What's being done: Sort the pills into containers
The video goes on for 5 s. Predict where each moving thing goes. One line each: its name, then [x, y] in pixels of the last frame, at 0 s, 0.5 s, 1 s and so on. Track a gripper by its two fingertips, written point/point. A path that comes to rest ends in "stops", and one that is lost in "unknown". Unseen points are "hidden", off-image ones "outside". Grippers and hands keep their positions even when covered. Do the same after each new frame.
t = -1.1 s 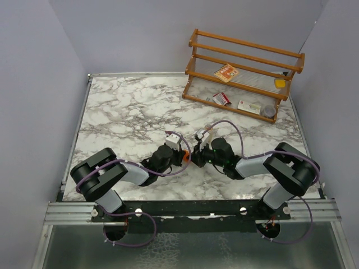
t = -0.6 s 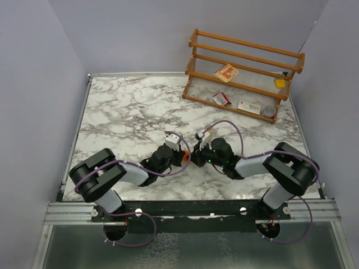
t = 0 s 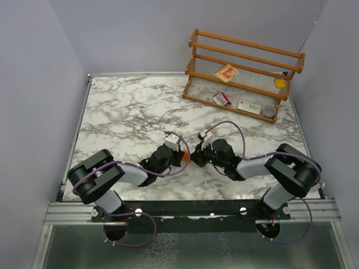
robot's left gripper: [184, 152]/[184, 152] [183, 151]/[183, 151] [187, 157]/[187, 157] [187, 162]/[187, 162] [188, 157]/[188, 157] [187, 161]/[187, 161] [188, 157]/[188, 157] stops

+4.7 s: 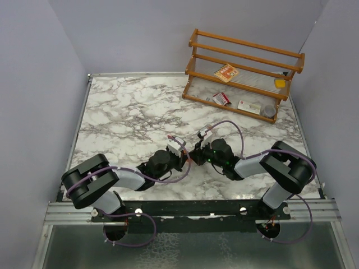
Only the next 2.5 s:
robot's left gripper: [189, 155]/[189, 155] [189, 157]/[189, 158] [188, 155]/[188, 155] [182, 149]/[182, 149] [166, 147]/[166, 147] [150, 147]/[152, 147]
robot's right gripper: [187, 154]/[188, 154] [187, 155]/[187, 154] [187, 155]/[187, 155] [188, 144]/[190, 142] [216, 128]/[229, 125] [242, 130]/[260, 133]

